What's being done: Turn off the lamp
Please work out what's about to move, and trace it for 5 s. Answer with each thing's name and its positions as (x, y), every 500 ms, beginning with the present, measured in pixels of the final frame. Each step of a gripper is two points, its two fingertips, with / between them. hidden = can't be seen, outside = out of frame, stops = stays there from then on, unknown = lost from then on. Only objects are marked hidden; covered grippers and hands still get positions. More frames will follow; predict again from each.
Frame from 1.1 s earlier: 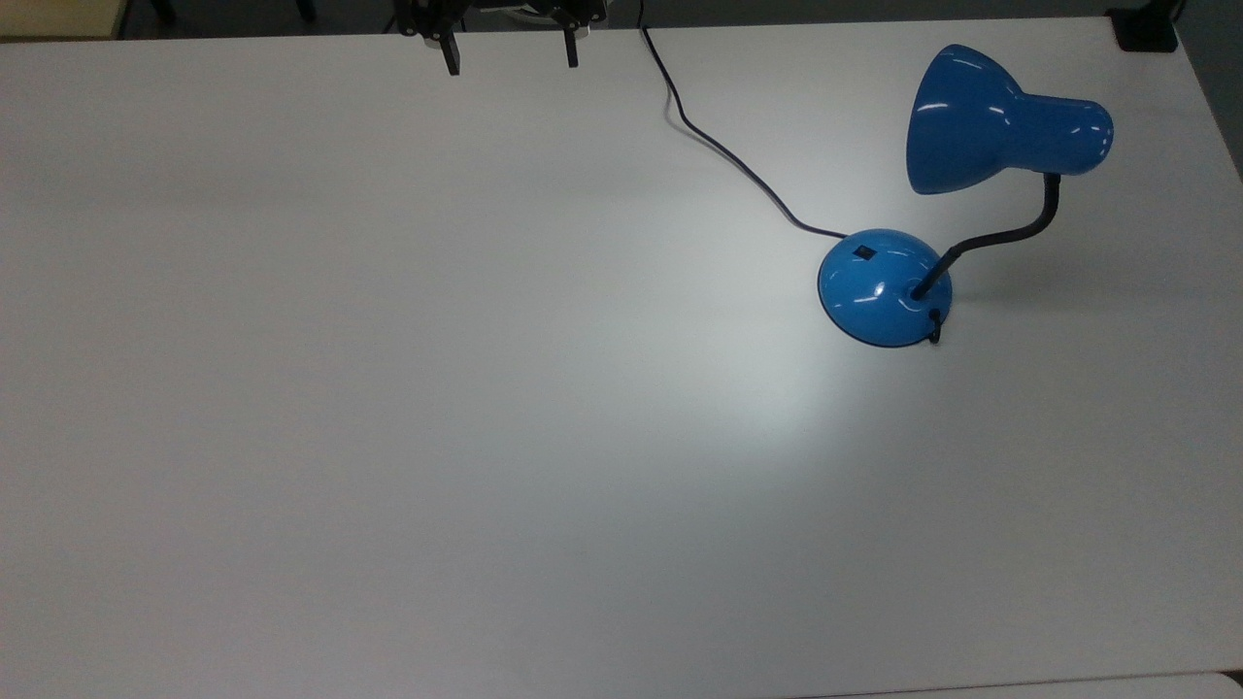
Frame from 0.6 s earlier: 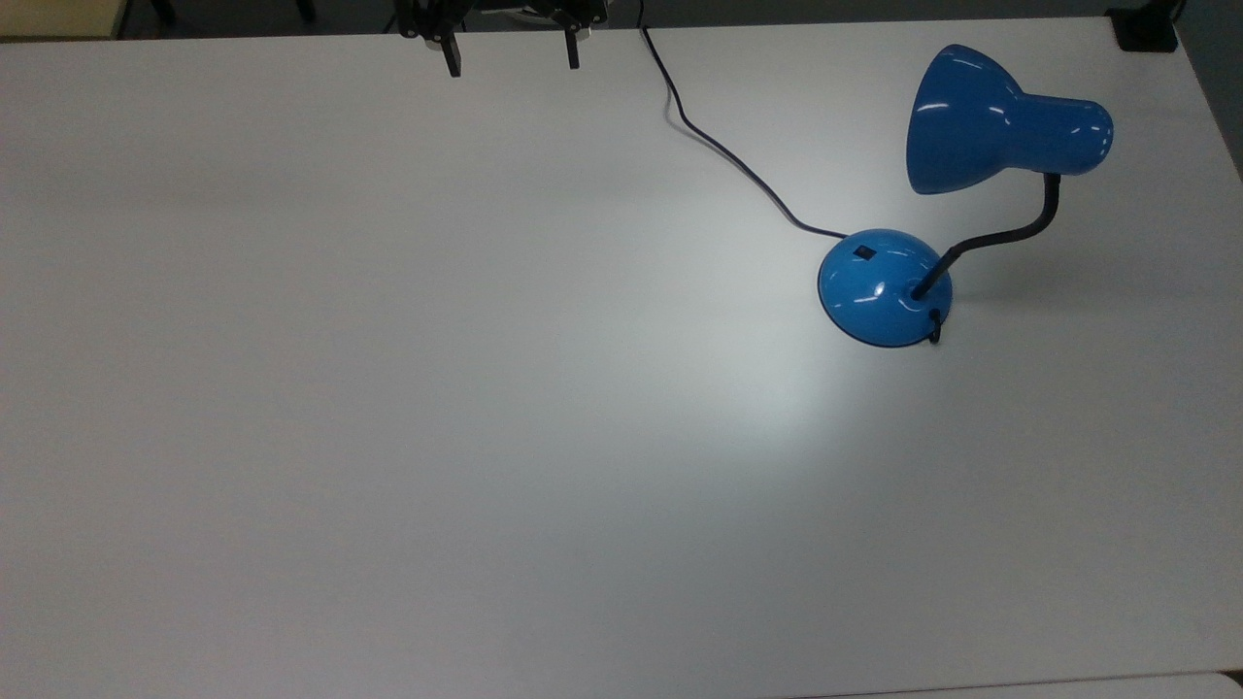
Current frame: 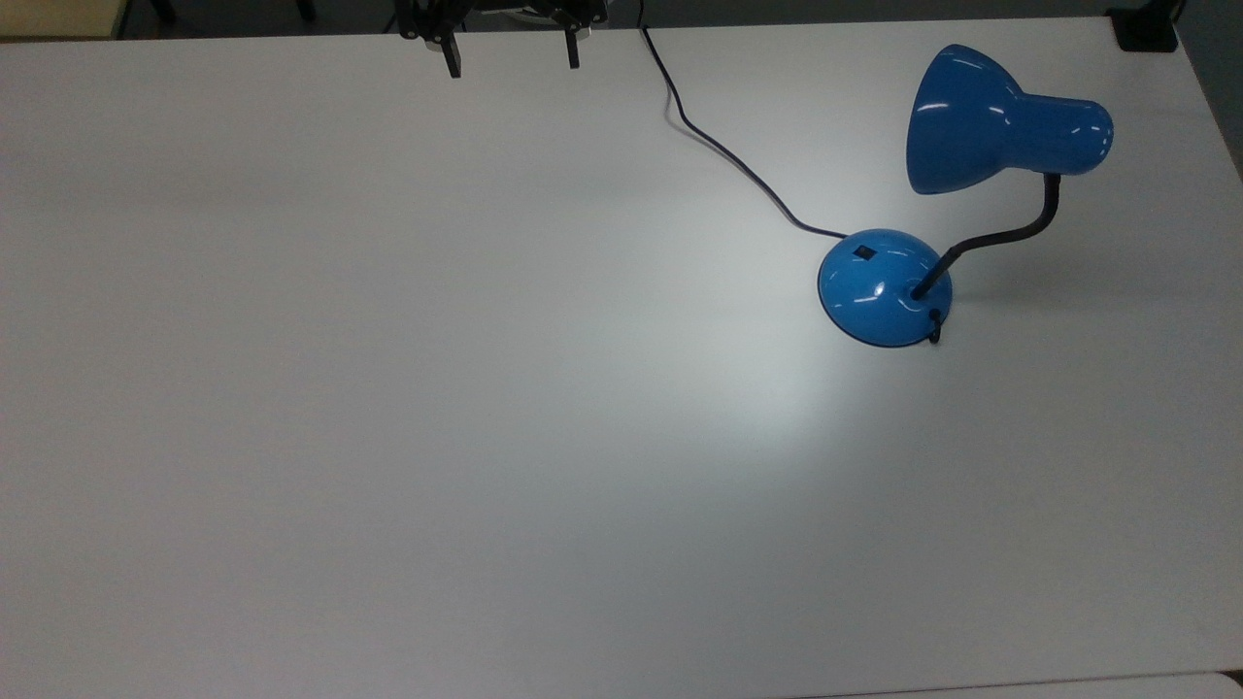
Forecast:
gripper: (463, 75)/(569, 67) (480, 99)/(579, 73) (575, 107)/(621, 96) (695, 128)/(695, 128) (765, 183)/(766, 183) (819, 203)/(819, 204) (856, 218)/(857, 218) (859, 235)/(860, 235) (859, 245)/(860, 245) (870, 251)/(870, 251) (869, 253)/(870, 253)

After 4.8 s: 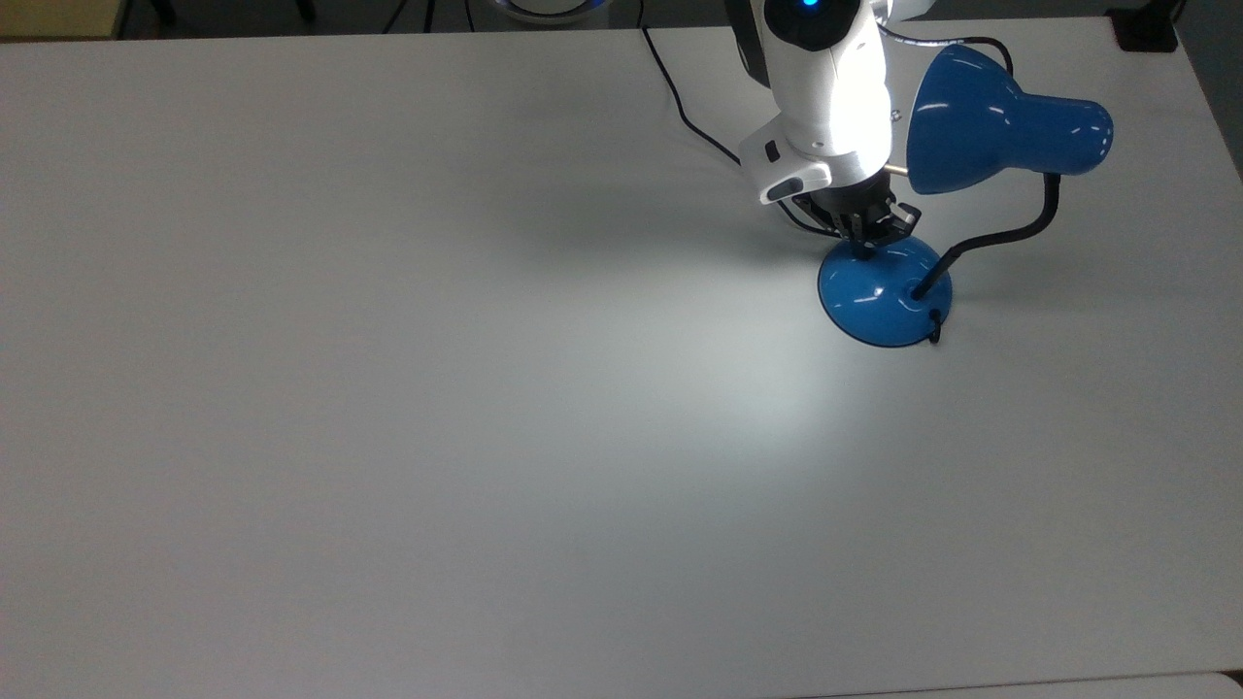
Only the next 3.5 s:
gripper: (869, 252)/(870, 253) (869, 253)/(870, 253) (869, 252)/(870, 253) (861, 251)/(861, 251) (829, 243)/(830, 243) (749, 188)/(753, 189) (580, 88)/(656, 90) (430, 45)/(535, 37)

